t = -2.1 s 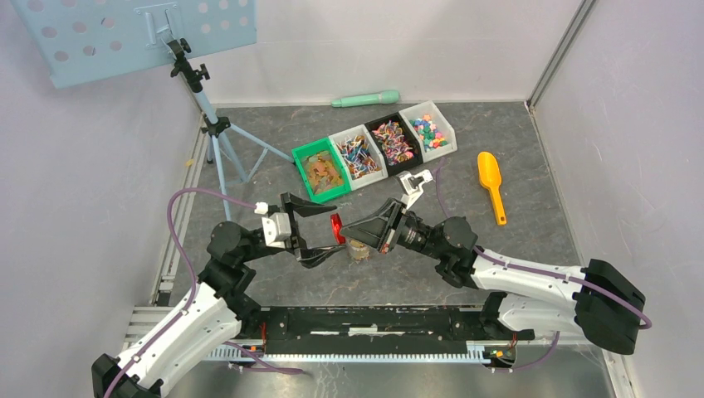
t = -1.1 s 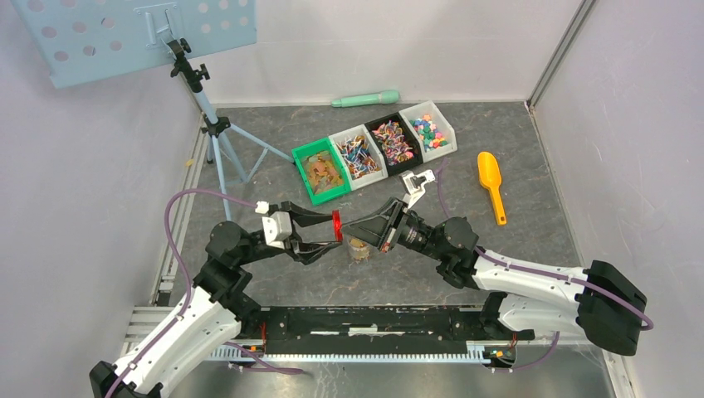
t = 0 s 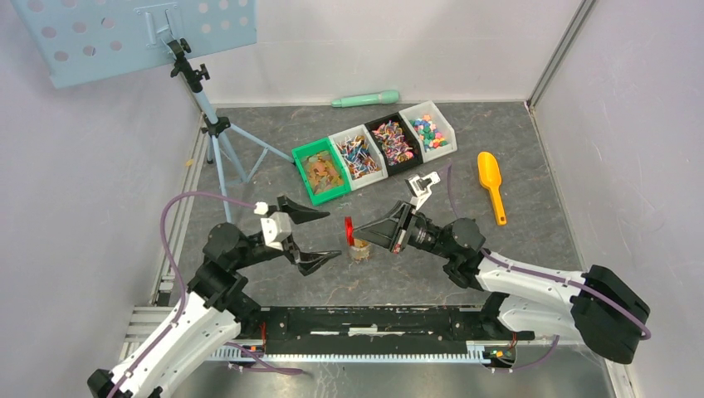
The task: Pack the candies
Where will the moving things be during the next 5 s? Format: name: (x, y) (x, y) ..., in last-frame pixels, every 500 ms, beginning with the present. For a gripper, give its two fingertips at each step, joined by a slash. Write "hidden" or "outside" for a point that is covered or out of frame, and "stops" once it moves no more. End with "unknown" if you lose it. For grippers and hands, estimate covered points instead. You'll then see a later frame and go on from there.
robot's left gripper: (330, 214)/(341, 249) (338, 213)/(345, 252) (345, 213)/(350, 252) (345, 213)/(350, 252) (347, 214)/(351, 253) (348, 221)/(350, 250) (348, 221)/(350, 248) (341, 217)/(348, 239) (352, 221)/(362, 241) (356, 222)/(367, 242) (355, 228)/(366, 247)
robot's right gripper: (352, 231)/(352, 231) (354, 239)/(354, 239) (352, 237)/(352, 237) (351, 236)/(351, 236) (351, 236)/(351, 236) (352, 236)/(352, 236) (357, 236)/(355, 233) (387, 222)/(403, 209) (419, 220)/(445, 210) (434, 220)/(460, 211) (438, 221)/(465, 211)

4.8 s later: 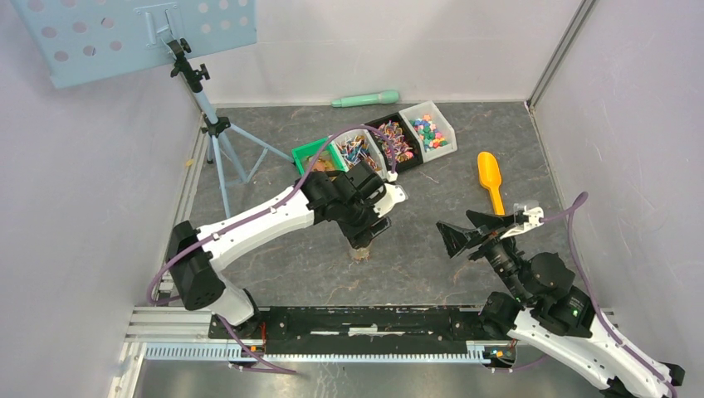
red lid: hidden (359, 241) (371, 268) (389, 299) (394, 307) (394, 307) (394, 307) (390, 304) (377, 289) (363, 262) (356, 245)
robot's left gripper: (355, 225)/(366, 245) (355, 230)/(366, 249) (354, 226)/(368, 251) (348, 208)/(369, 234) (296, 193)/(327, 208) (281, 202)/(312, 216) (282, 202)/(311, 216) (271, 206)/(298, 218) (288, 210)/(306, 218) (329, 214)/(341, 220) (336, 221)/(348, 230)
robot's right gripper: (438, 220)/(464, 211) (439, 221)/(465, 212) (438, 222)/(465, 212) (414, 235)/(440, 221) (402, 273)/(415, 261) (402, 299)/(412, 290) (395, 297)/(402, 290) (399, 293)/(399, 293) (388, 282)/(388, 282) (368, 249)/(368, 249) (368, 232)/(368, 232)

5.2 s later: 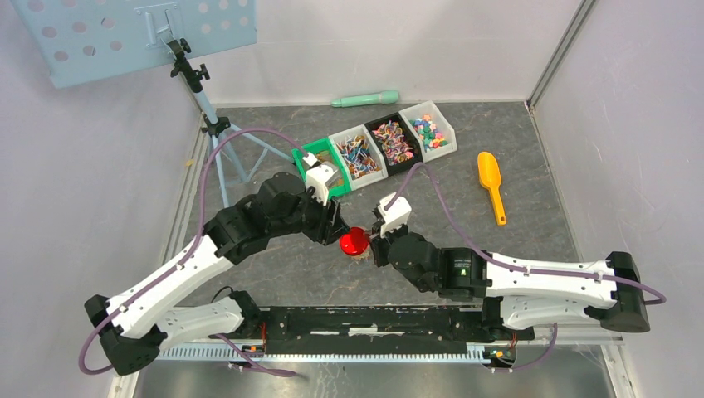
red lid: (354, 241) (352, 239) (352, 232) (373, 217) (372, 214) (369, 222) (368, 225) (367, 227) (365, 227) (359, 230) hidden
robot's left gripper: (337, 221)/(349, 230) (344, 229)/(344, 229) (343, 227)/(343, 227) (369, 216)/(369, 216) (372, 213)/(372, 213) (369, 224)/(369, 224) (368, 226)/(368, 226) (368, 229)/(368, 229) (343, 203)/(361, 204) (264, 197)/(297, 201) (243, 206)/(276, 211)
robot's right gripper: (366, 231)/(366, 231) (364, 227)/(364, 227) (362, 239)/(387, 214) (379, 250)/(403, 217) (365, 234)/(391, 205) (359, 235)/(377, 210) (358, 235)/(374, 214) (358, 238)/(373, 217) (360, 231)/(373, 207) (355, 241)/(367, 219) (353, 247)/(366, 228)

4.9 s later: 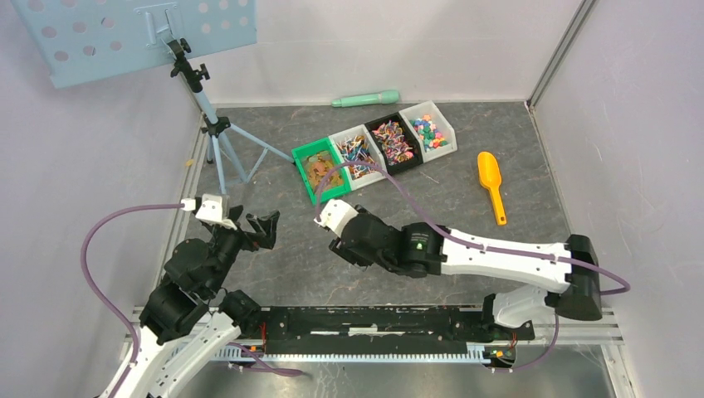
robot's left gripper: (243, 206)/(277, 210) (243, 208)/(276, 213) (241, 209)/(275, 214) (243, 209)/(277, 214) (244, 209)/(278, 214) (245, 208)/(278, 214) (287, 214)/(311, 223) (330, 229)/(343, 233) (342, 230)/(352, 233) stops
robot's right gripper: (353, 247)/(366, 228) (356, 239)/(369, 221) (355, 242)/(366, 224) (359, 244)/(370, 226) (358, 247)/(369, 229) (355, 246)/(368, 224) (368, 227)/(391, 203) (383, 225)/(394, 216) (370, 228)/(376, 222) (367, 230)/(372, 224) (369, 227)/(377, 219)

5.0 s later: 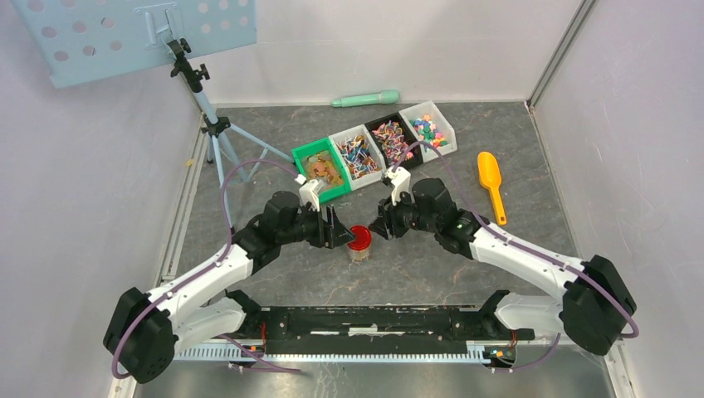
robot's left gripper: (341, 234)/(355, 237) (344, 235)/(351, 236) (337, 225)/(350, 227) (331, 227)/(346, 229) (326, 227)/(338, 227) (336, 233)/(348, 233) (341, 239)/(350, 238) (341, 241)/(350, 240) (328, 230)/(346, 231) (338, 225)/(361, 235) (344, 228)/(367, 241)
robot's right gripper: (370, 226)/(377, 219) (365, 237)/(366, 235) (361, 233)/(375, 209) (361, 251)/(369, 220) (354, 250)/(359, 226) (353, 247)/(358, 226) (352, 244)/(360, 224) (353, 249)/(358, 227) (358, 255)/(367, 223) (369, 267)/(379, 236) (365, 260)/(377, 230)

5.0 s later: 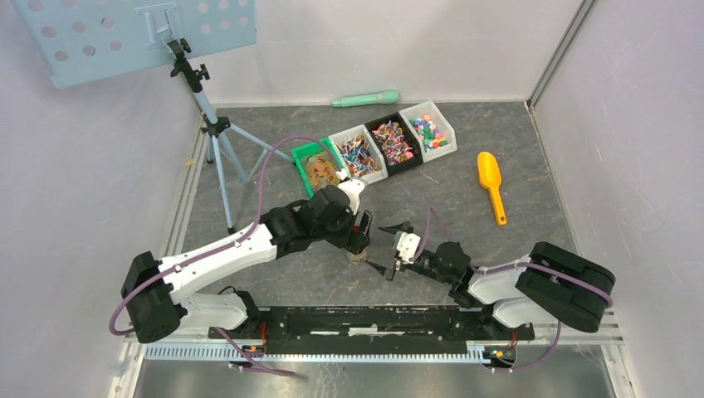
robot's left gripper: (344, 229)/(368, 241) (344, 230)/(366, 242) (346, 232)/(365, 242) (348, 234)/(363, 250) (351, 231)/(364, 248) (347, 226)/(364, 239) (345, 222)/(364, 232) (345, 224)/(364, 235) (351, 228)/(361, 247) (350, 230)/(356, 254) (326, 221)/(346, 246)
robot's right gripper: (365, 260)/(376, 230) (358, 262)/(368, 233) (357, 263)/(366, 239) (361, 264)/(367, 245) (360, 268)/(365, 243) (355, 263)/(364, 236) (346, 247)/(361, 223) (347, 245)/(355, 226) (351, 254)/(354, 234) (352, 259)/(352, 239) (353, 254)/(356, 234)

